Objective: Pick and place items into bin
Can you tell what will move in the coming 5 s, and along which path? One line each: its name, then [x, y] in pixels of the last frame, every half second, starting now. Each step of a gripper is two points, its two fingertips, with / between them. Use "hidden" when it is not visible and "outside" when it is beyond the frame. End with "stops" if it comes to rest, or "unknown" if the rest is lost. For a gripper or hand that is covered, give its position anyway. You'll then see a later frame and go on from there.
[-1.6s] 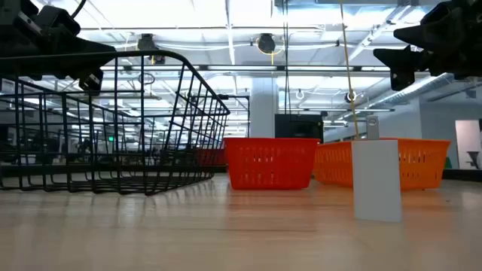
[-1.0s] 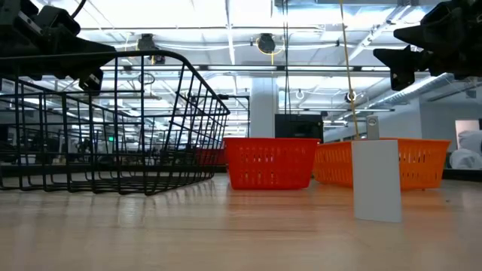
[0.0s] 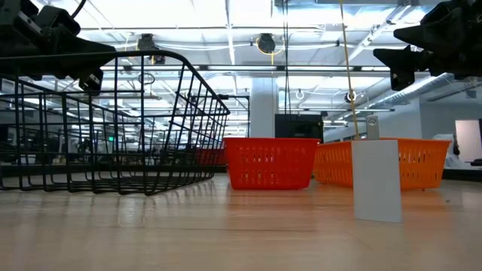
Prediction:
robot's left gripper: [115, 55]/[113, 53] [115, 55]/[113, 53] [115, 55]/[113, 53] [115, 55]/[113, 53] [115, 55]/[113, 53] [114, 42]/[112, 39] [98, 5]/[95, 1] outside outside outside outside
robot's right gripper: [383, 31]/[366, 48] [383, 30]/[366, 48] [383, 20]/[366, 39] outside/[370, 1] [360, 19]/[353, 43] [342, 9]/[335, 32] outside outside outside outside outside

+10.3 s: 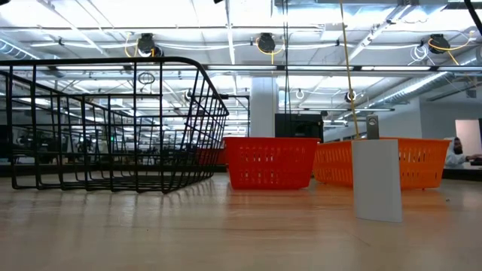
white box with printed text: hidden hidden hidden [169, 0] [237, 11] [319, 64] [355, 106] [366, 123] [377, 140] hidden hidden
robot's right gripper: outside outside outside outside outside [315, 33]/[317, 32] [350, 79]/[351, 76] [356, 87]/[353, 80] [363, 93]/[353, 74] [383, 95]/[366, 76] [353, 74]/[344, 63]

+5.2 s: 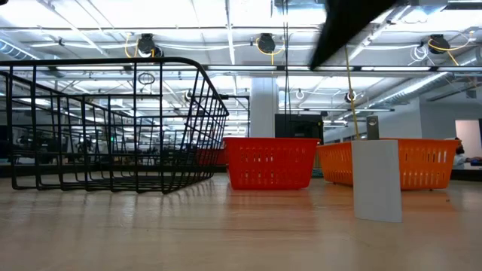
black wire basket: [120, 126] [120, 126] [120, 126] [120, 126] [120, 126] [120, 126] [123, 127] [126, 128] [131, 129] stops
white box with adapter picture: hidden hidden hidden hidden hidden hidden hidden [41, 32] [68, 22] [75, 11] [141, 2]
robot's left gripper: outside outside outside outside outside outside outside [21, 19]/[5, 4] [83, 12]/outside outside outside
robot's right gripper: [298, 41]/[296, 49] outside outside outside outside outside outside outside/[163, 9] outside outside outside

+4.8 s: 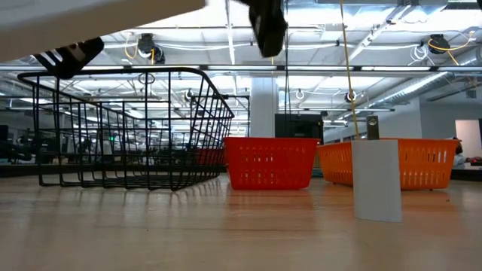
white box with adapter picture: [83, 4] [227, 0] [316, 32] [346, 83] [369, 117] [385, 140] hidden hidden hidden hidden hidden
robot's right gripper: outside outside outside [339, 47]/[339, 45] [360, 82]/[359, 80] [370, 106]/[366, 101] [352, 69]/[347, 73] outside/[305, 10] [351, 28]/[337, 68] outside outside

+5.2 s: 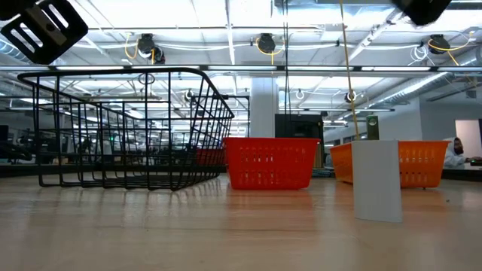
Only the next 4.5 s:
white charger plug: [377, 178] [377, 178] [377, 178] [377, 178] [355, 178] [355, 178] [353, 177] [352, 176] [304, 55] [249, 94]
robot's right gripper: outside outside [355, 15]/[354, 42] [377, 104]/[376, 114] [356, 142]/[357, 145] [353, 155]/[347, 148] [323, 159]/[320, 147] [326, 159]/[323, 152] [273, 55]/[279, 60] [235, 89]/[246, 88]

